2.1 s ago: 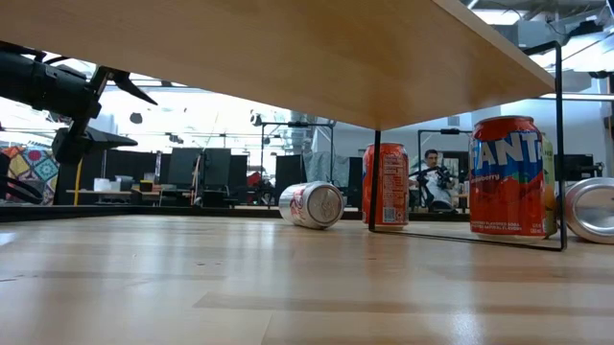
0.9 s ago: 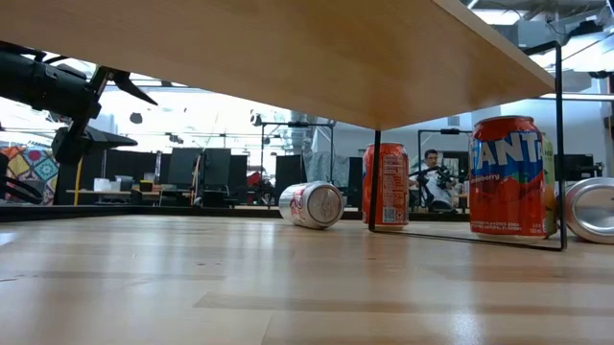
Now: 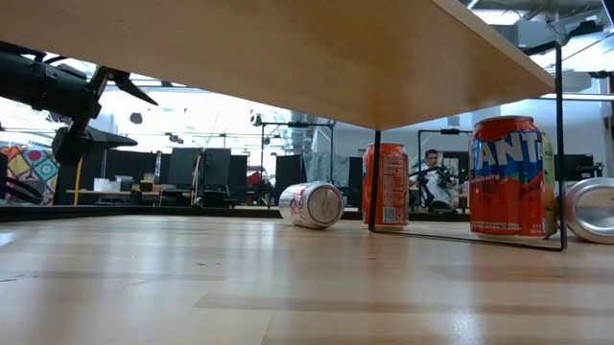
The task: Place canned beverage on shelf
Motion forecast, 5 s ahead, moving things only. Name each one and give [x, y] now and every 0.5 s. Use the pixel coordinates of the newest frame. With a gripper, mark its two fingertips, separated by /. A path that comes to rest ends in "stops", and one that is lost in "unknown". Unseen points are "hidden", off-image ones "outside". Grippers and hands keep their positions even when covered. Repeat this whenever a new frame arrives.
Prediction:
silver Diet Coke can: [312, 205] [312, 205] [312, 205] [312, 205] [312, 205] [312, 205] [315, 205] [319, 205] [321, 194] [320, 167] [319, 139]
right gripper: outside outside outside outside outside outside outside outside [304, 191]/[333, 190] [311, 169]/[332, 168] [317, 147]/[331, 146]

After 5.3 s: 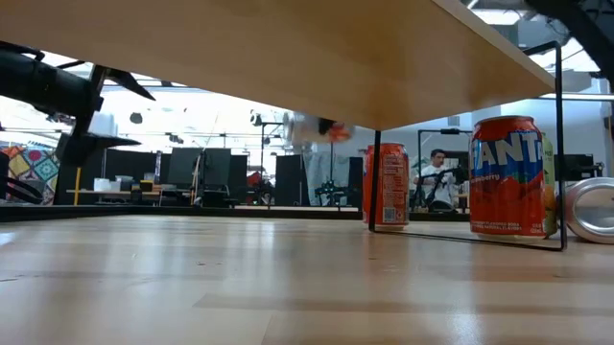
left gripper: [156, 101]/[142, 144] [154, 96]/[138, 138] [156, 102]/[138, 143] [161, 91]/[149, 133] [165, 67]/[160, 111] [166, 44]/[163, 88] [165, 42]/[163, 85] outside outside outside outside

